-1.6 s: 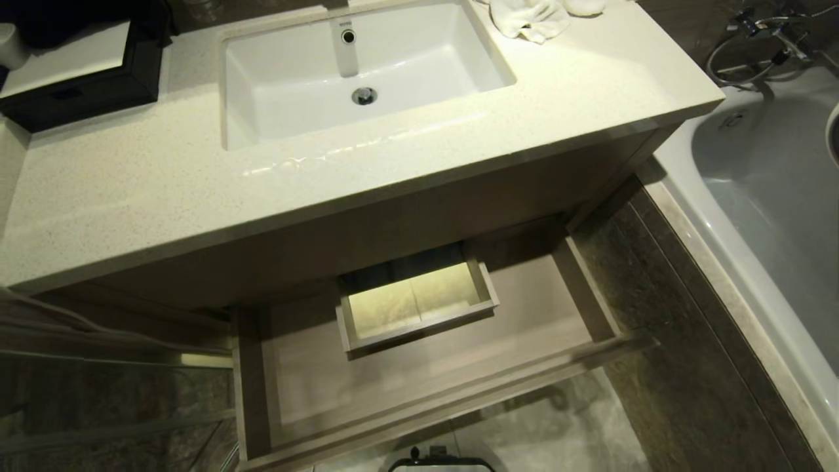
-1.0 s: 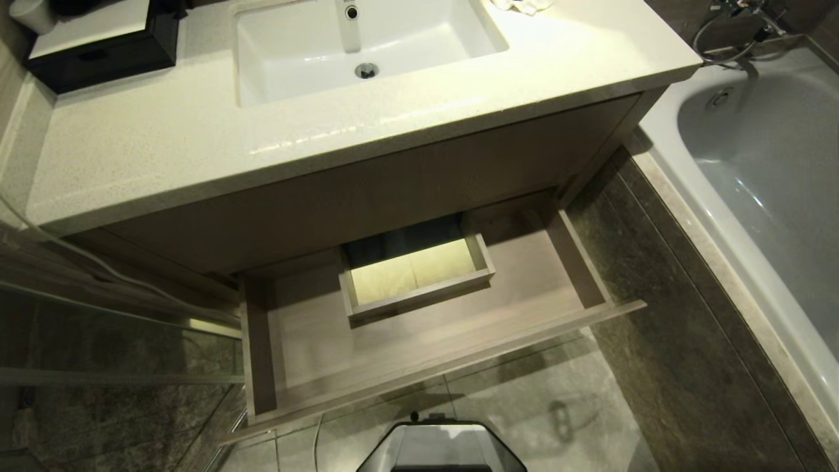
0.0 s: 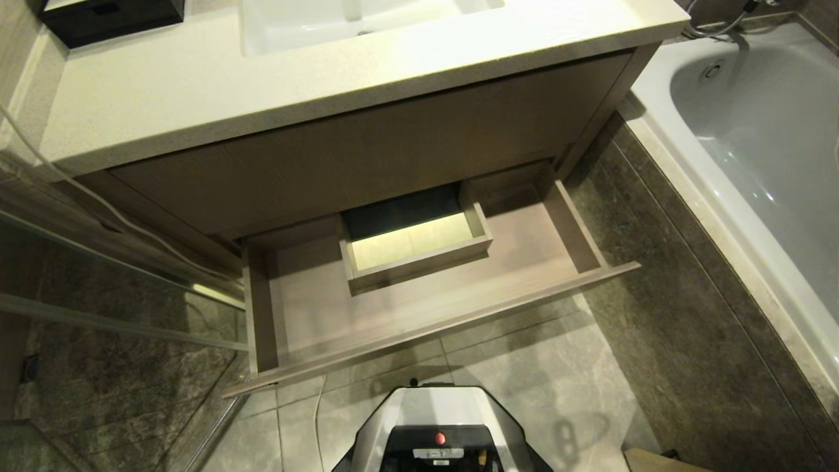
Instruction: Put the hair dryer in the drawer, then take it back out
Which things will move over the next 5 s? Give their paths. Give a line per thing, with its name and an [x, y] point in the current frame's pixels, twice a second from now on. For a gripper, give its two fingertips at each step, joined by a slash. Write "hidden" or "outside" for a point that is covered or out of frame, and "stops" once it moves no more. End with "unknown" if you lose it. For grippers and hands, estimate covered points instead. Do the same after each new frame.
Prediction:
wooden drawer: [421, 281] [420, 274] [419, 268] [418, 262] [418, 262] [418, 262] [416, 270] [413, 270] [412, 267] [392, 274] [298, 298]

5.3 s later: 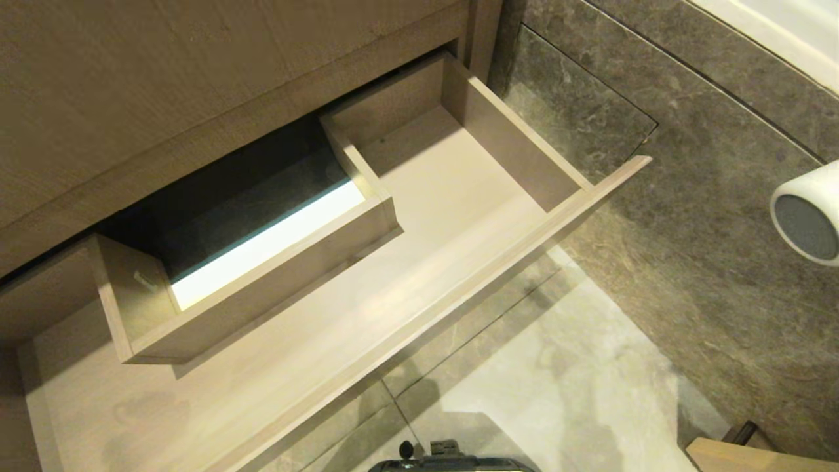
white hair dryer: [818, 214] [825, 209] [821, 210] [822, 216] [802, 184] [725, 150] [627, 164] [597, 167] [587, 174] stops
wooden drawer: [283, 304] [289, 302] [363, 280] [413, 274] stops
robot's right gripper: outside outside outside outside outside [749, 189]/[778, 180] [653, 194]/[675, 188] [610, 200]/[628, 194] [600, 216]/[620, 209] [604, 197]/[642, 185] [680, 200]/[683, 199]

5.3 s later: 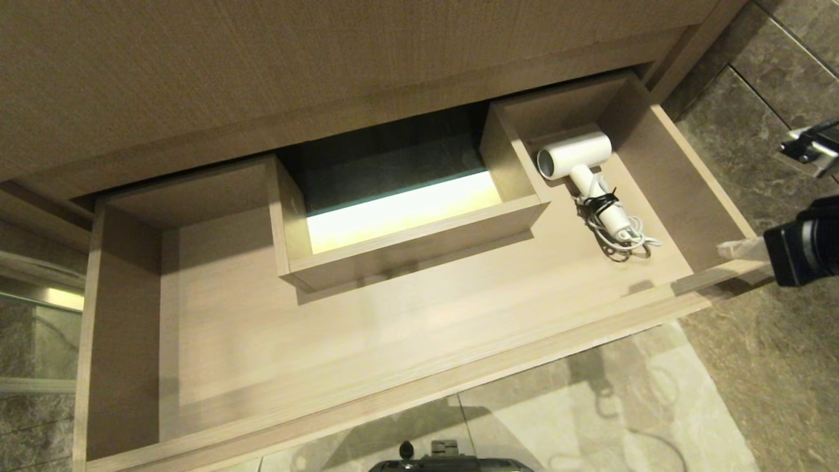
white hair dryer: [587, 177] [586, 176] [586, 174] [582, 169] [562, 136] hidden hidden hidden hidden hidden hidden
wooden drawer: [413, 274] [412, 273] [412, 271] [410, 265] [390, 199] [376, 157] [372, 149] stops
robot's right gripper: [719, 249]/[720, 248] [774, 330]/[776, 329] [745, 316]/[746, 316] [712, 277]/[713, 276] [703, 166]/[705, 166] [735, 244]/[737, 244] [788, 280]/[790, 280] outside outside outside outside

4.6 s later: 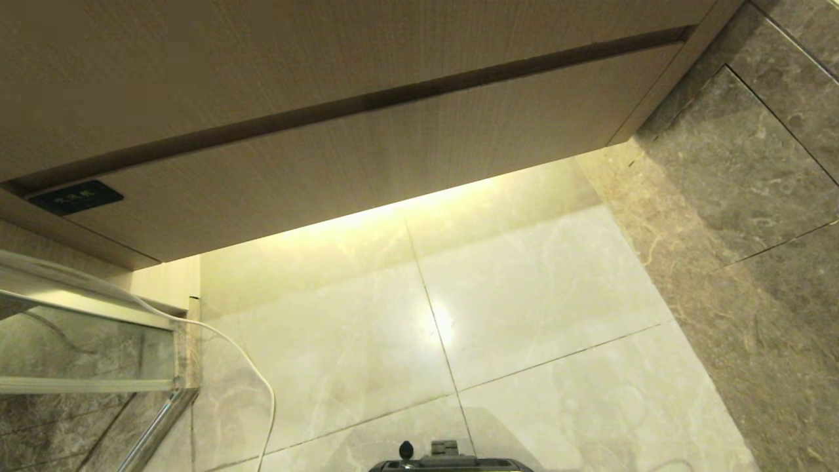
robot's right gripper: outside outside outside [757, 226]/[758, 224] outside [631, 185]/[656, 141] [562, 154]/[592, 88] [533, 155]/[561, 84] [507, 142]/[536, 71] [493, 136]/[521, 68] [485, 136]/[513, 70]

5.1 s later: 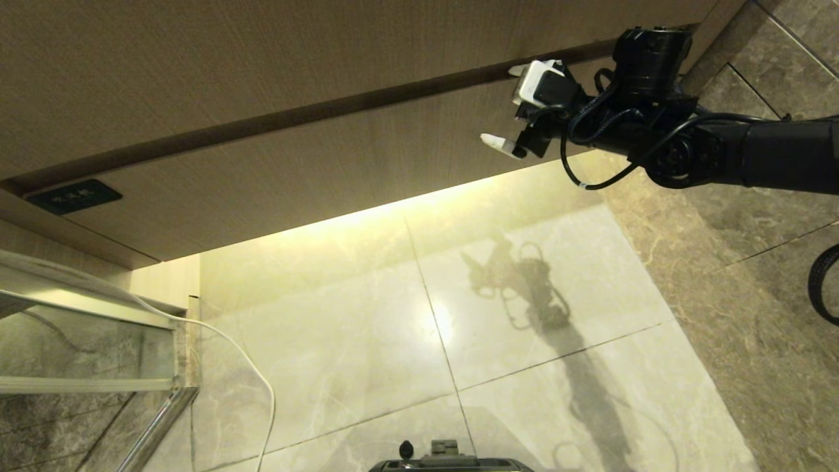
robot's right gripper: [484, 134]/[513, 68] [482, 137]/[511, 73] [494, 163]/[517, 104] [506, 173]/[527, 113] [511, 156]/[535, 88] [500, 146]/[524, 74] [486, 132]/[513, 60] [479, 136]/[507, 70] [479, 141]/[507, 77] [480, 146]/[508, 83] [499, 160]/[526, 97]

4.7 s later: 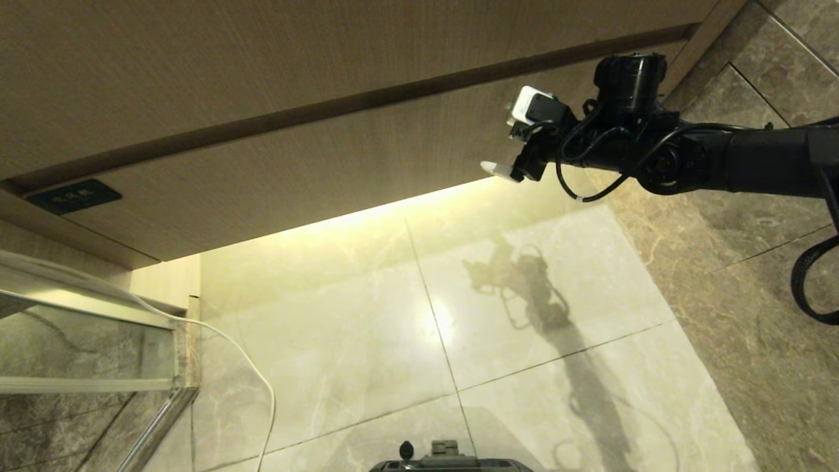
wooden drawer: [371, 147] [371, 147] [371, 147] [371, 147] [322, 162] [261, 180] [260, 175] [273, 164] [363, 171] [405, 177] [403, 174]
robot's right gripper: [484, 158]/[510, 97] [509, 162]/[536, 96] [548, 166]/[584, 98] [567, 167]/[608, 96] [577, 163]/[621, 89] [584, 168]/[628, 92] [587, 176]/[631, 99] [594, 175]/[640, 96] [596, 175]/[642, 96] [596, 185]/[640, 105] [595, 190]/[638, 111]

